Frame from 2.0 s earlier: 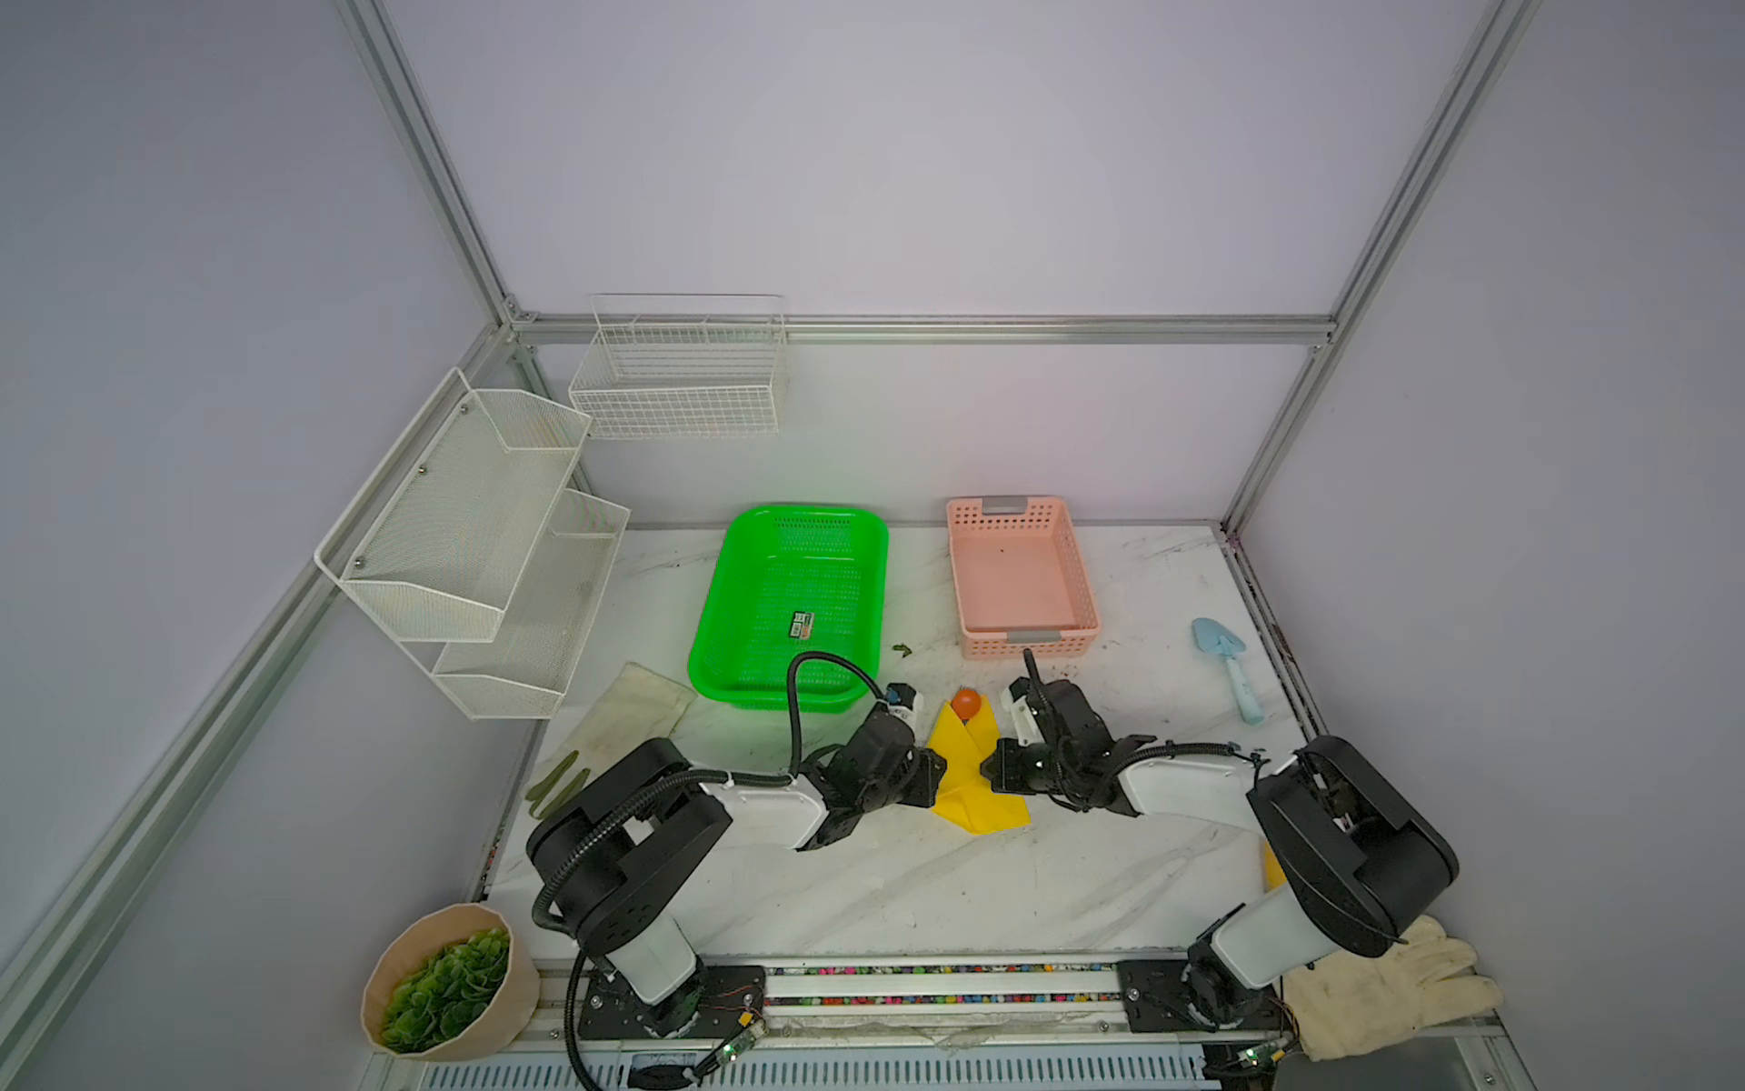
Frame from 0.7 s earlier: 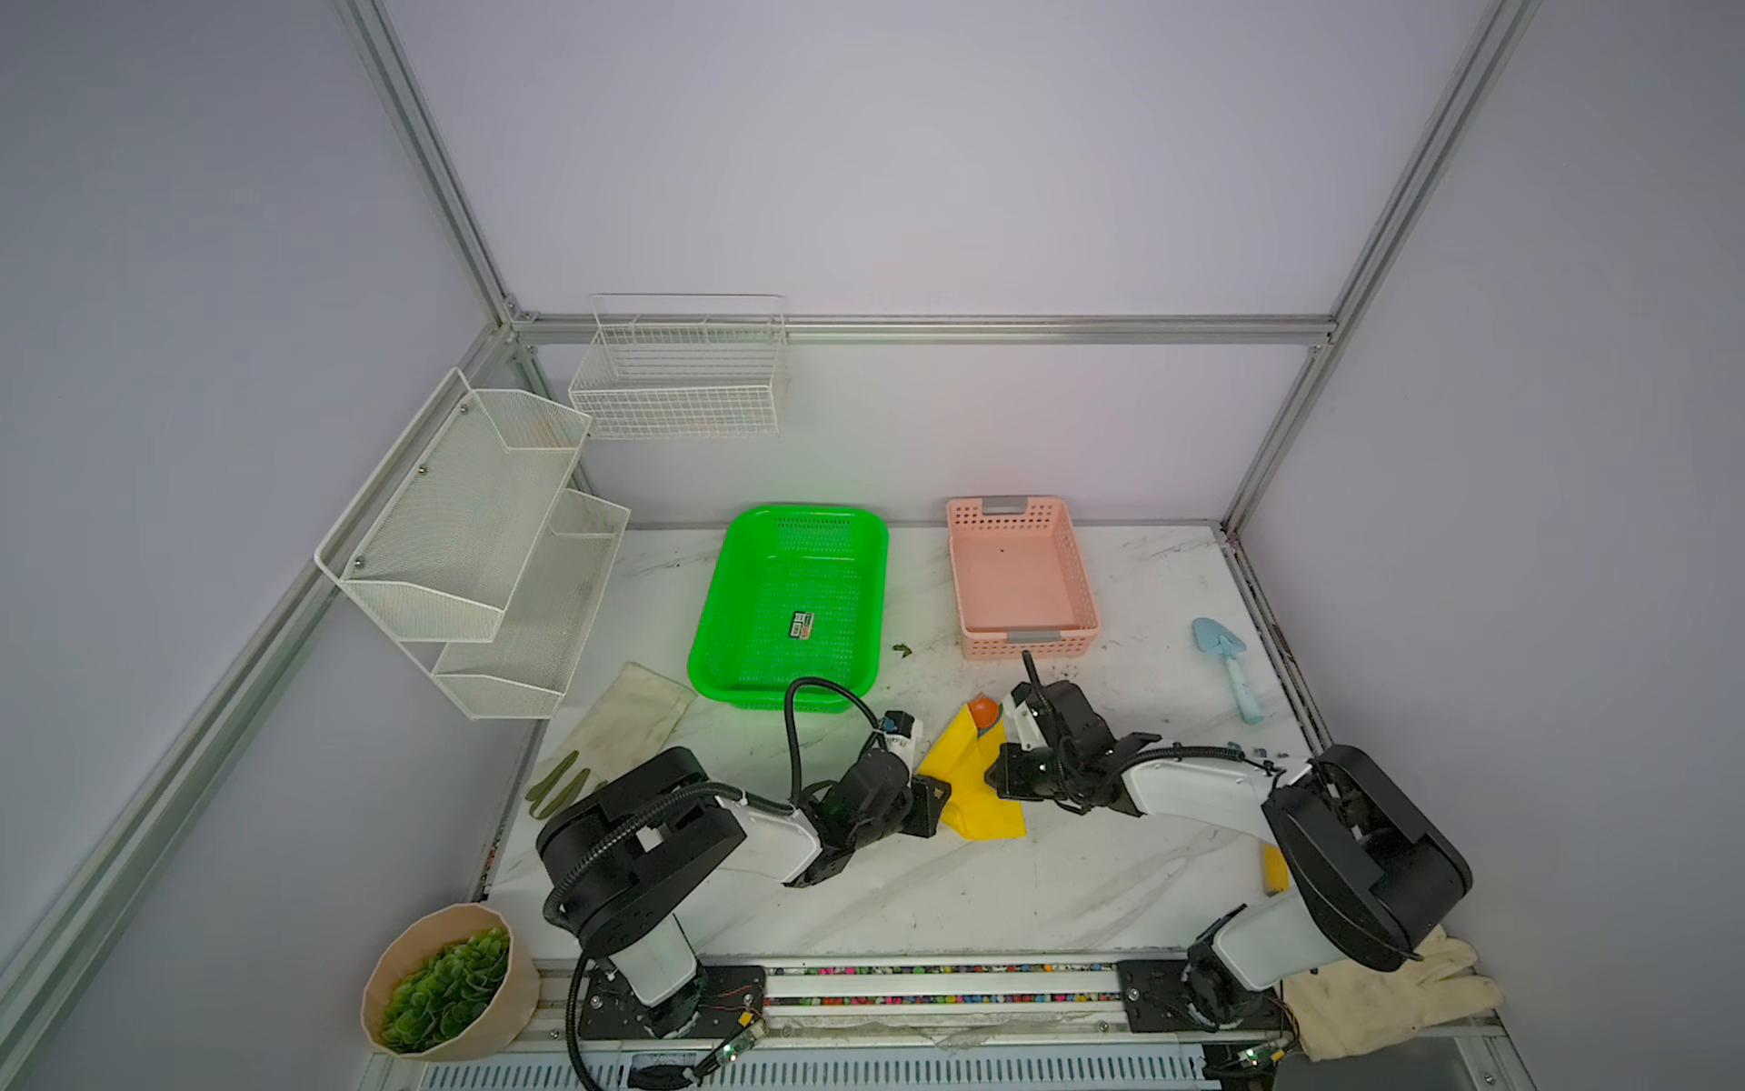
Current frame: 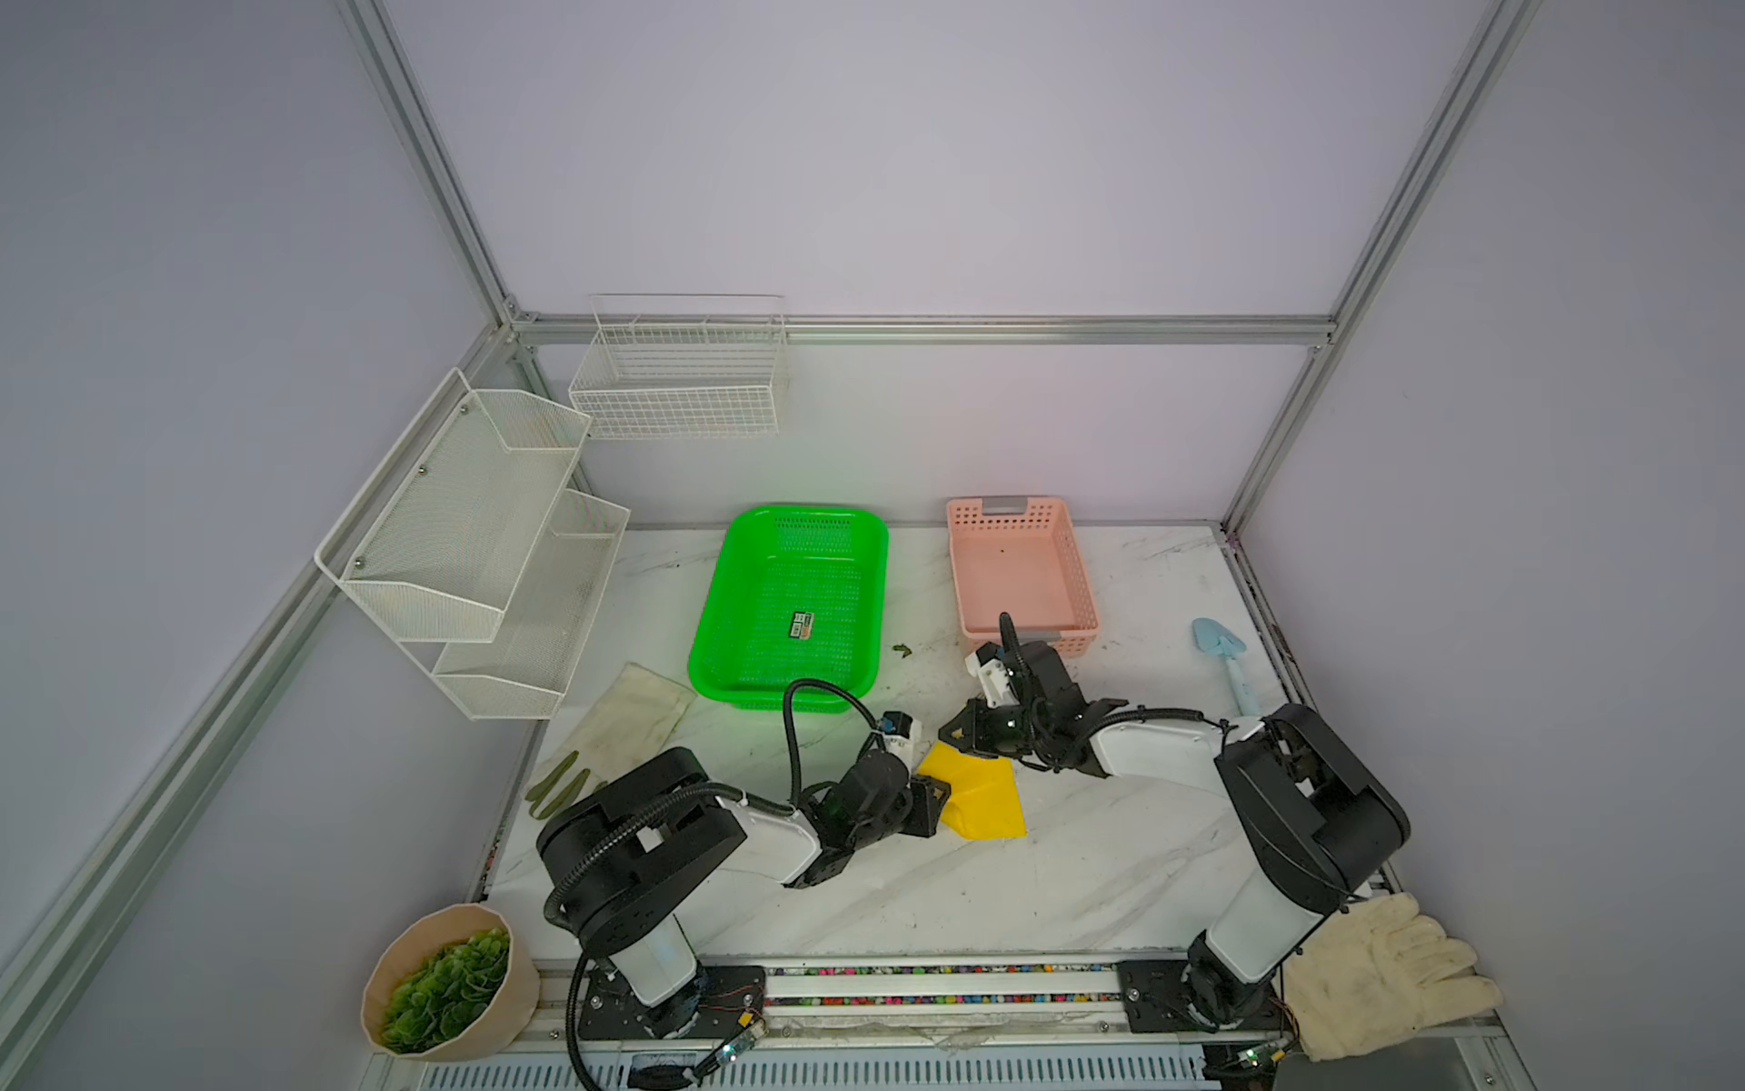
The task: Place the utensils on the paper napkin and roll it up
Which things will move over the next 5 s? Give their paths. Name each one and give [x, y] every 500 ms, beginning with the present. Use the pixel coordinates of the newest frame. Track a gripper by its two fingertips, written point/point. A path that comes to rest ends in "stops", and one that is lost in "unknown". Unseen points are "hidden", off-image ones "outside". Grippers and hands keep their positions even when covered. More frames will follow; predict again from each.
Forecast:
robot's right gripper: [940, 734]/[940, 734] [926, 751]/[927, 751] [934, 738]/[935, 738] [949, 719]/[950, 719] [935, 710]/[936, 710] [940, 740]/[940, 740] [971, 717]/[971, 717] [953, 701]/[954, 701] [924, 754]/[924, 754] [975, 734]/[976, 734] [965, 719]/[966, 719]

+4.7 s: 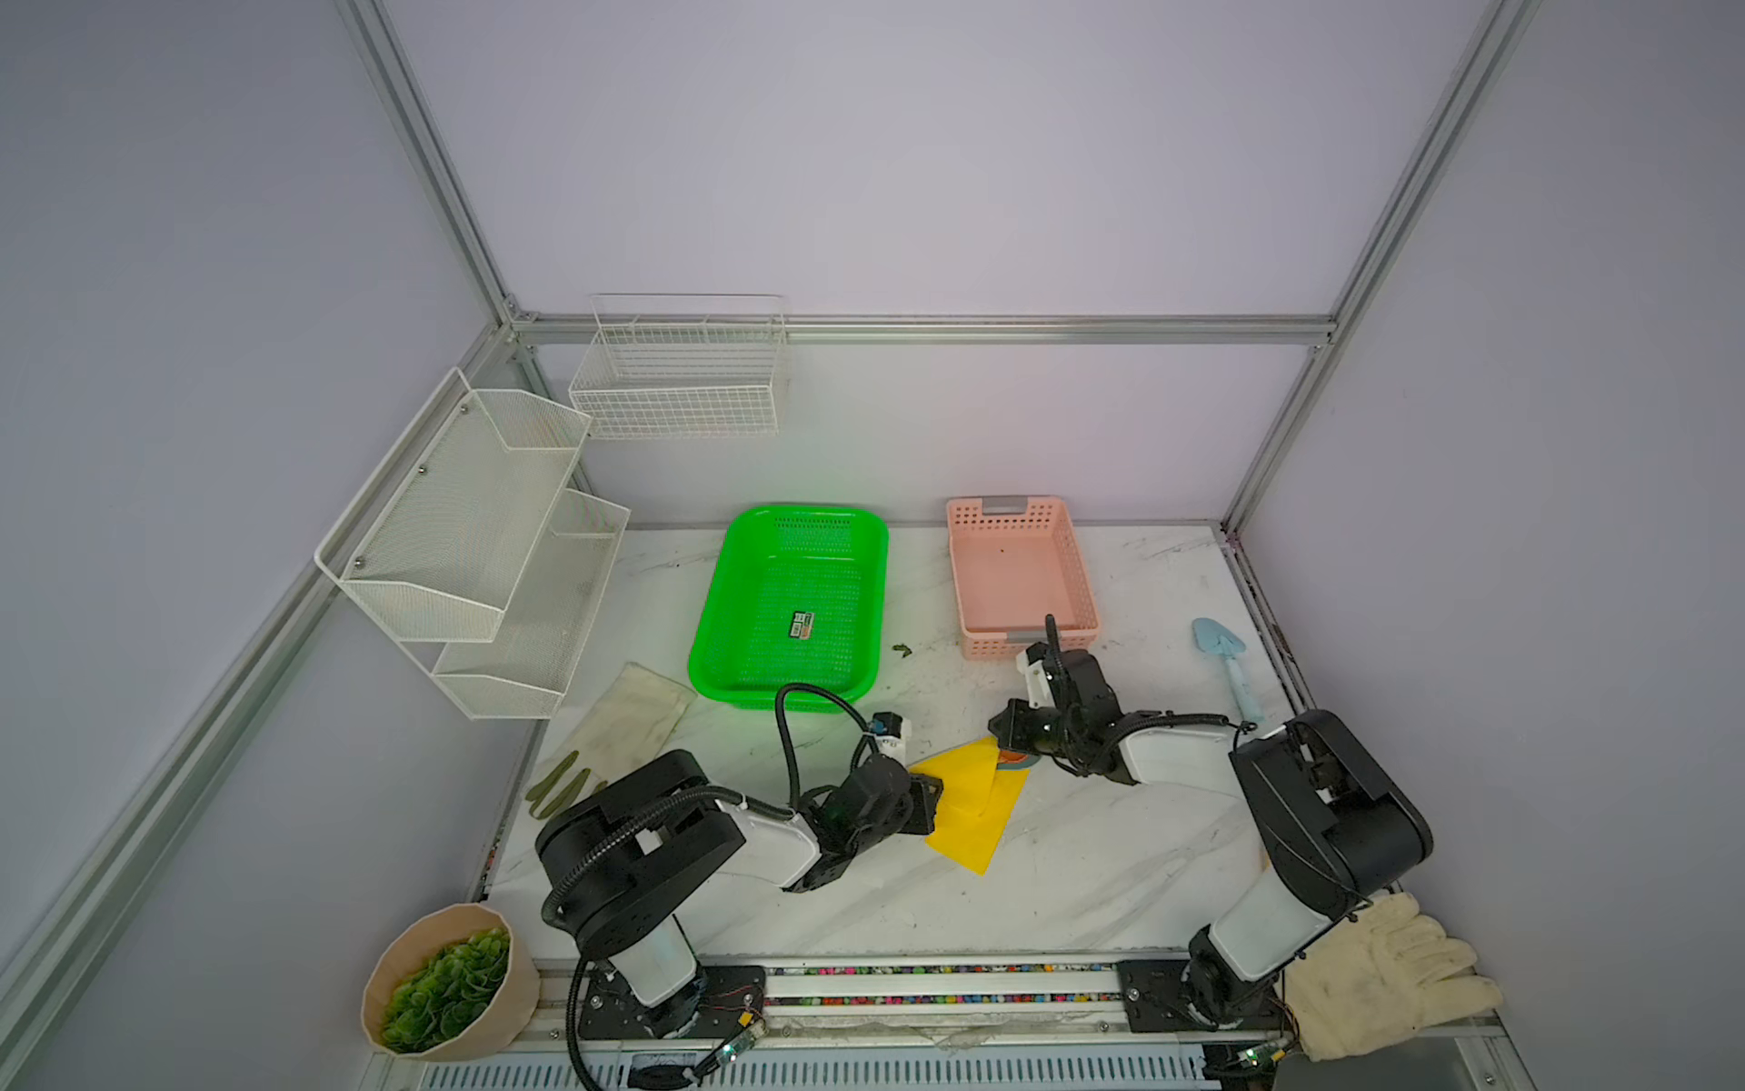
robot's left gripper: [927, 785]/[940, 785] [927, 785]/[940, 785] [926, 784]/[939, 785] [923, 784]/[936, 784] [921, 784]/[934, 784] [919, 785]/[932, 784] [916, 785]/[929, 784] [912, 786]/[925, 785] [907, 787]/[921, 786] [891, 757]/[909, 760] [911, 752]/[931, 762]
robot's right gripper: [991, 725]/[991, 725] [941, 736]/[942, 736] [965, 749]/[966, 749] [1015, 741]/[1016, 742] [948, 746]/[949, 746] [958, 768]/[959, 768] [1008, 767]/[1009, 767] [971, 760]/[972, 760] [952, 802]/[953, 802] [964, 803]/[965, 803] [968, 801]/[969, 801]

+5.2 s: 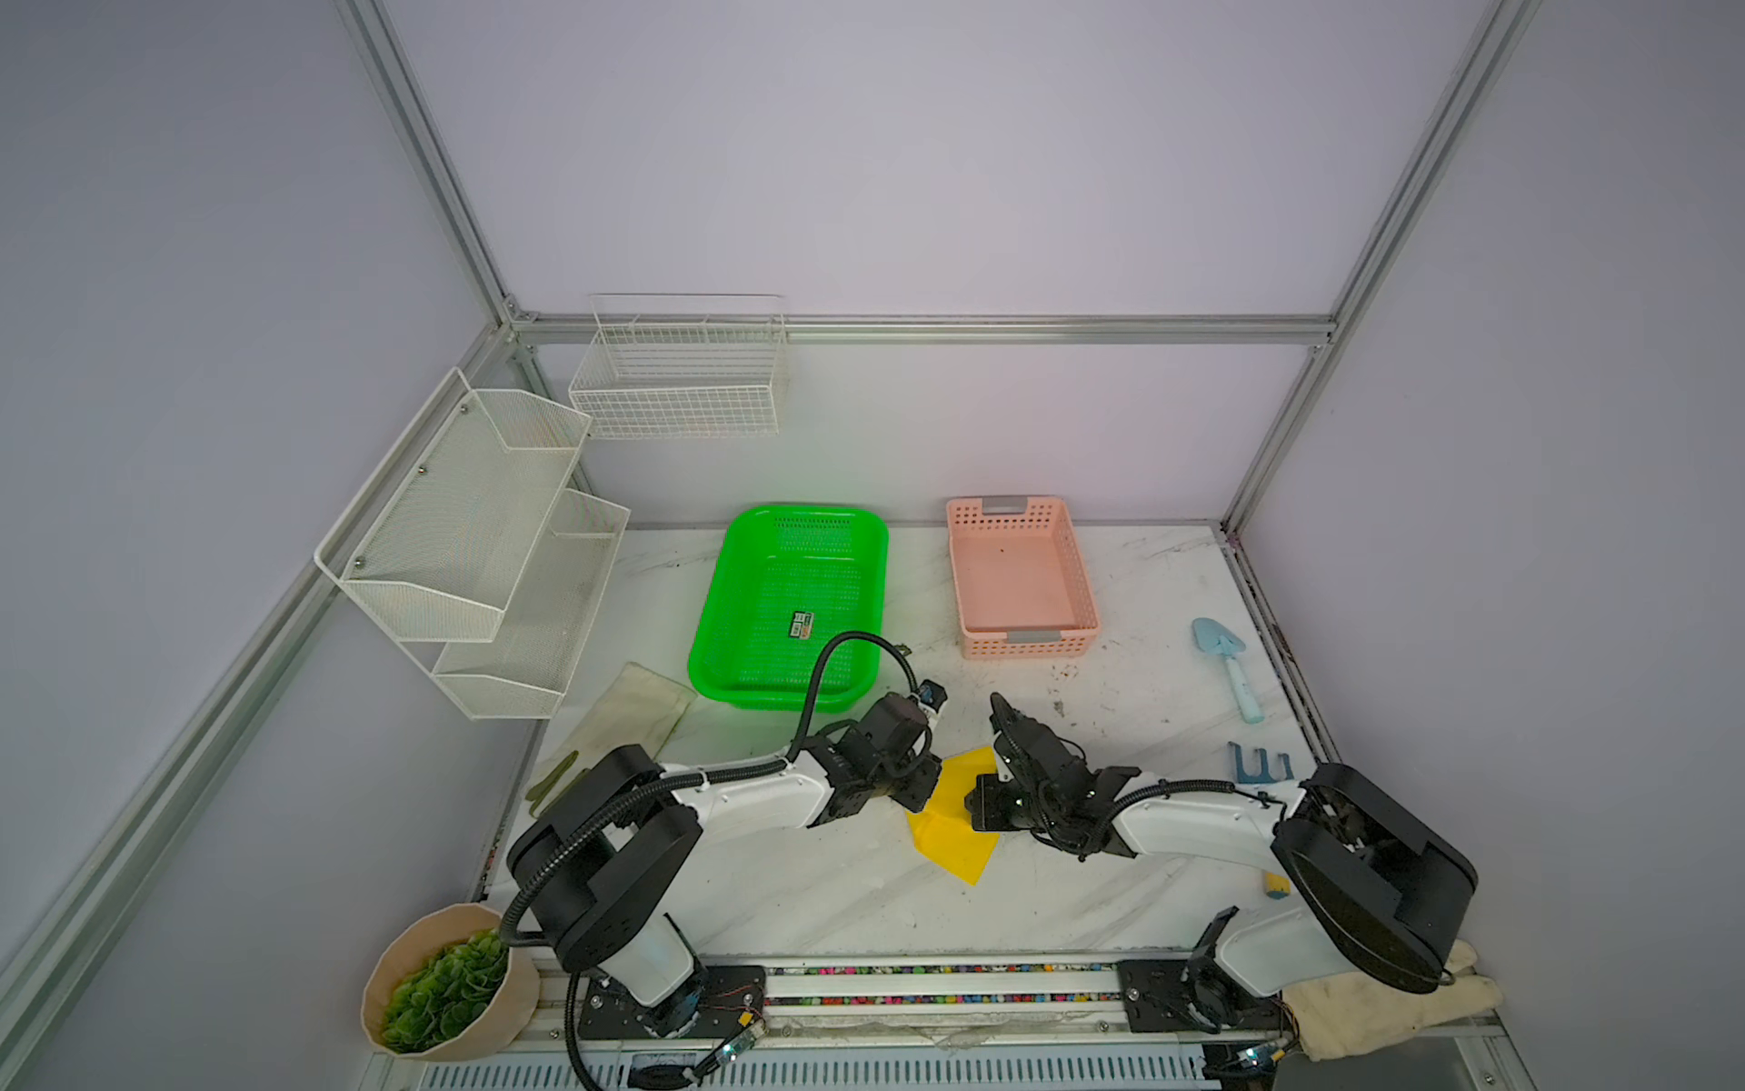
yellow paper napkin: [957, 813] [971, 807] [984, 791] [983, 787] [982, 784] [985, 783] [990, 782] [998, 779] [1006, 776] stops
robot's left gripper: [916, 757]/[938, 771] [917, 765]/[936, 777] [917, 776]/[935, 785] [920, 780]/[938, 789] [912, 760]/[930, 769] [915, 747]/[932, 757] [927, 747]/[945, 757] [946, 762]/[964, 771] [951, 777]/[969, 786] [955, 777]/[972, 785] [968, 793]/[985, 801]
robot's right gripper: [970, 800]/[971, 800] [980, 796]/[981, 796] [994, 779]/[995, 779] [990, 772]/[992, 772] [991, 771]/[993, 770] [996, 779]/[998, 778] [1002, 777]/[1005, 777] [1007, 769]/[1010, 769] [1009, 766]/[1012, 766] [999, 742]/[1005, 743] [1000, 763]/[1004, 763]

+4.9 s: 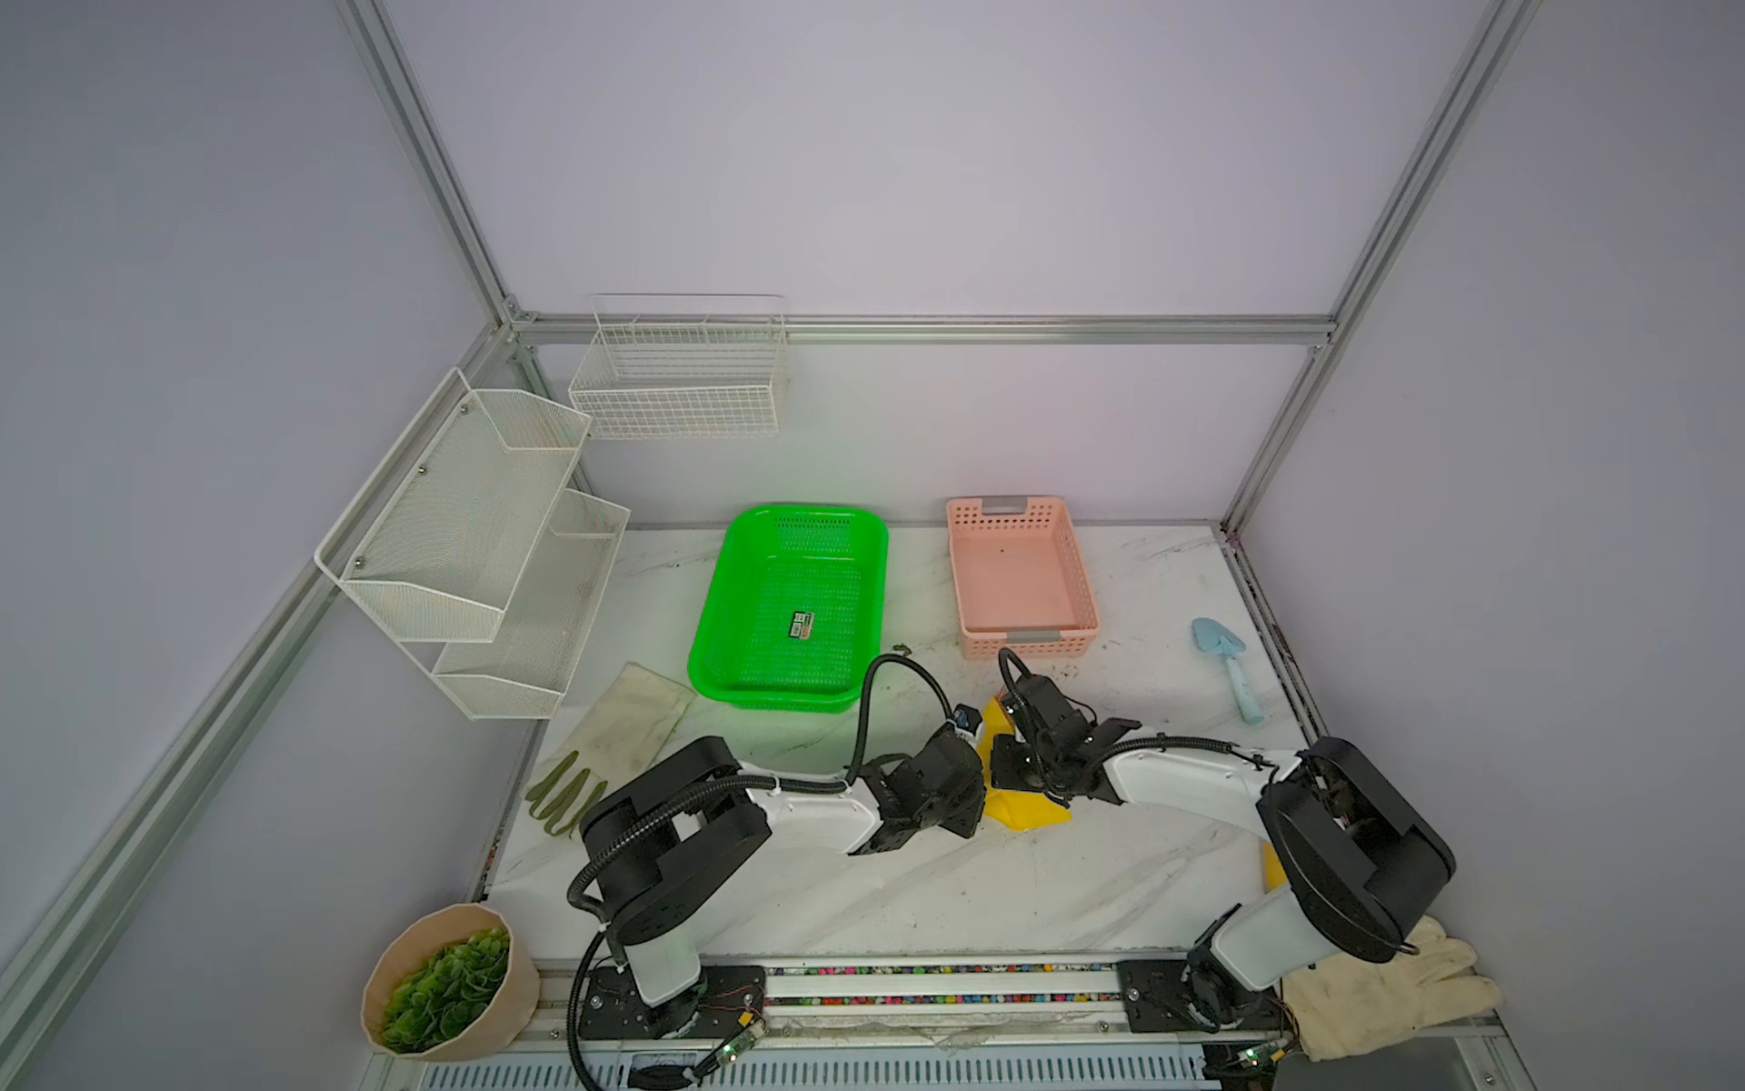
yellow paper napkin: [1020, 769] [1001, 756] [981, 777] [959, 812] stops
orange plastic spoon: hidden [995, 736] [977, 756] [953, 784] [957, 791] [960, 791] [960, 791] [952, 788] [950, 788] [949, 788] hidden
teal plastic knife: hidden [1001, 739] [980, 759] [955, 790] [960, 796] [960, 796] [960, 796] [957, 788] [955, 788] [954, 788] hidden
robot's left gripper: [964, 788]/[981, 796] [973, 825]/[995, 834] [923, 782]/[943, 788] [895, 795]/[913, 799] [947, 770]/[963, 775] [952, 781]/[967, 786] [950, 779]/[964, 783] [942, 774]/[956, 777] [932, 758]/[948, 762] [906, 764]/[934, 772] [927, 720]/[951, 728]
robot's right gripper: [1000, 764]/[1004, 765] [993, 754]/[995, 754] [961, 780]/[963, 780] [955, 812]/[957, 811] stops

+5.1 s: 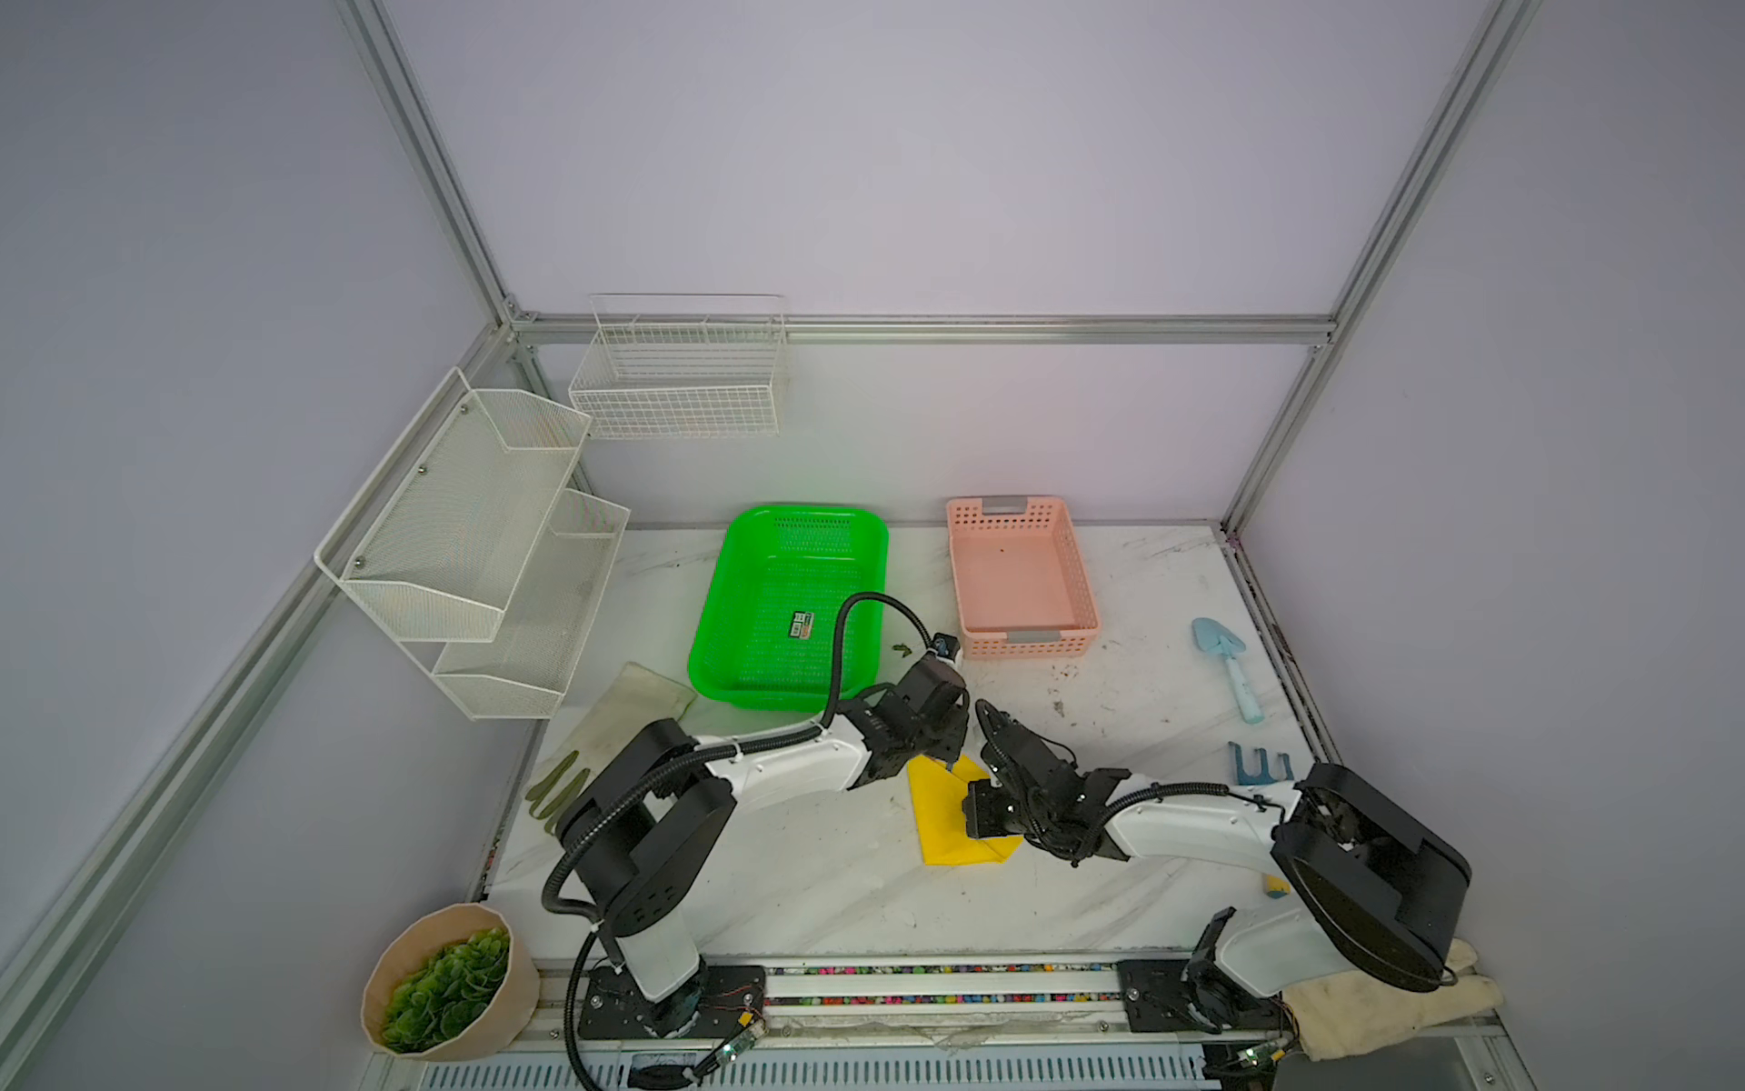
robot's left gripper: [936, 712]/[960, 720] [940, 713]/[964, 724] [927, 718]/[955, 731] [921, 720]/[957, 736] [907, 716]/[954, 726] [904, 772]/[946, 780] [894, 784]/[937, 788] [889, 778]/[933, 778] [899, 767]/[944, 768] stops

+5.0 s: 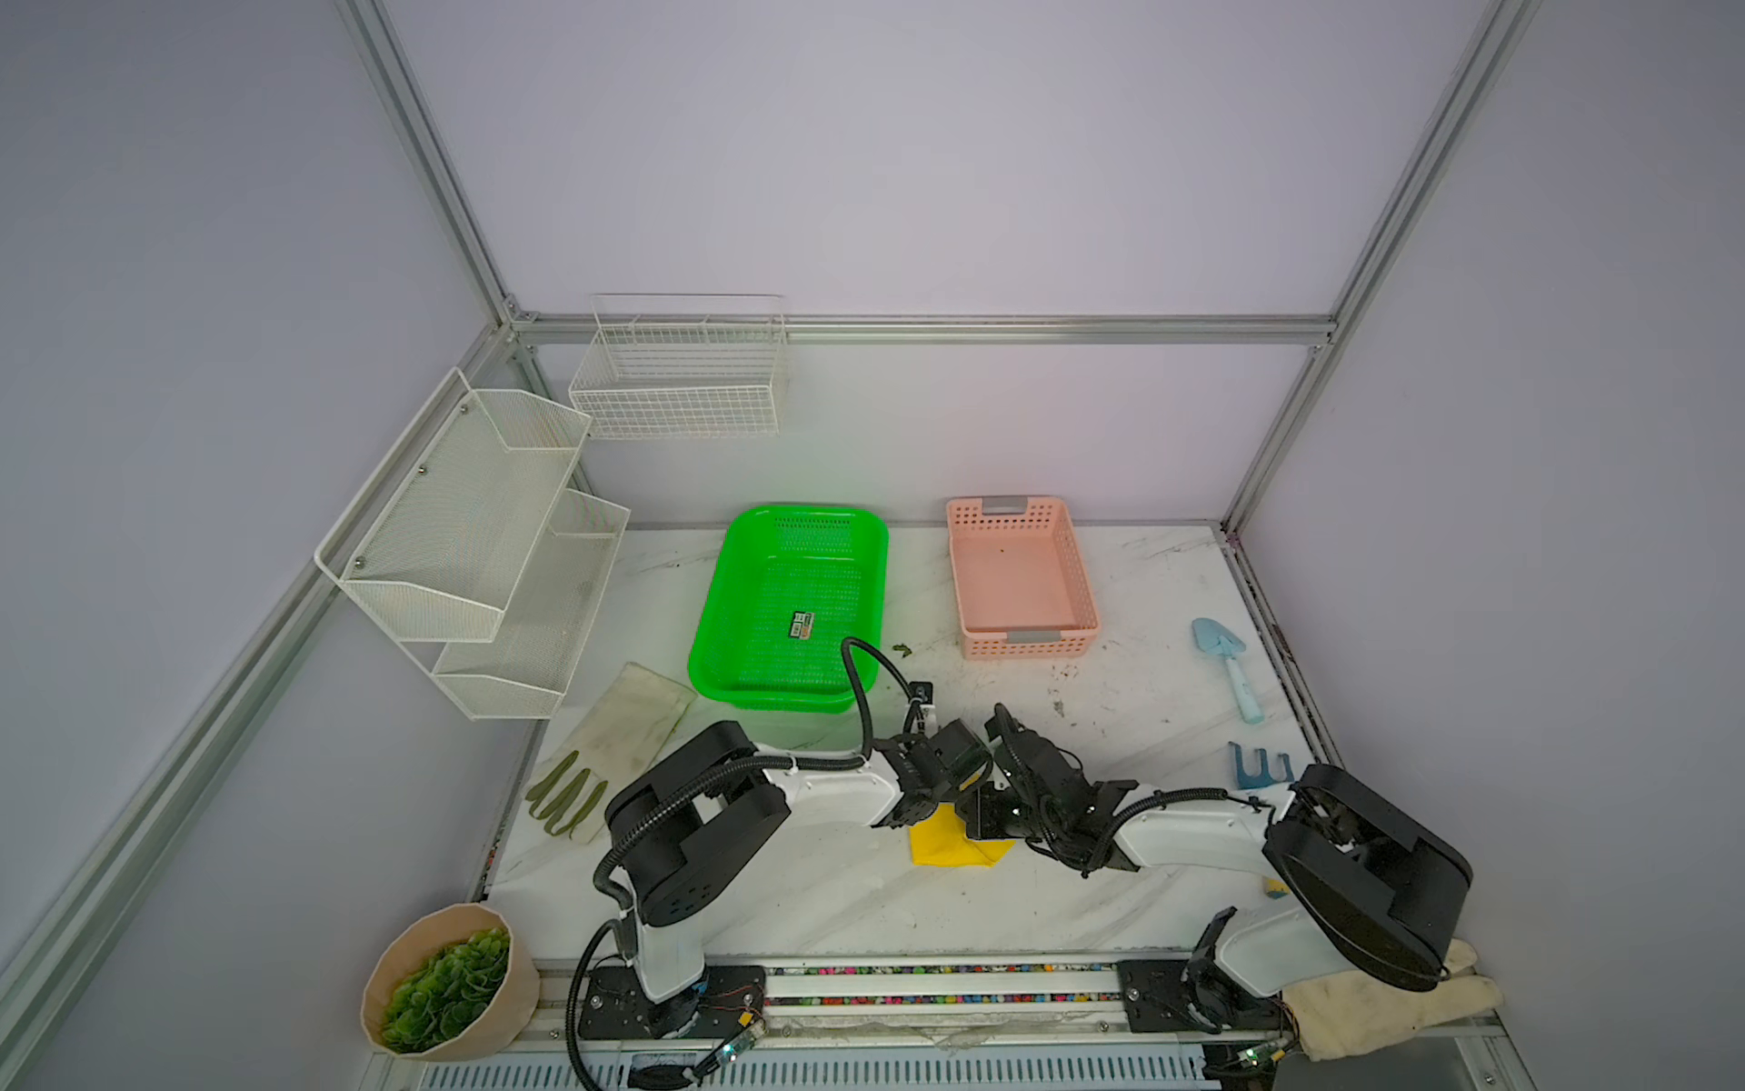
robot's left gripper: [897, 766]/[939, 768] [897, 765]/[938, 767] [893, 764]/[932, 767] [888, 767]/[932, 771] [869, 765]/[913, 765] [916, 786]/[943, 789] [935, 801]/[956, 802] stops
robot's right gripper: [960, 807]/[961, 807] [963, 810]/[964, 810] [963, 810]/[964, 810] [961, 808]/[962, 808] [958, 806]/[959, 806] [957, 806]/[957, 806] [957, 805]/[958, 805] [962, 806]/[963, 806] [984, 799]/[985, 799] [986, 841]/[987, 841] [981, 834]/[982, 834]

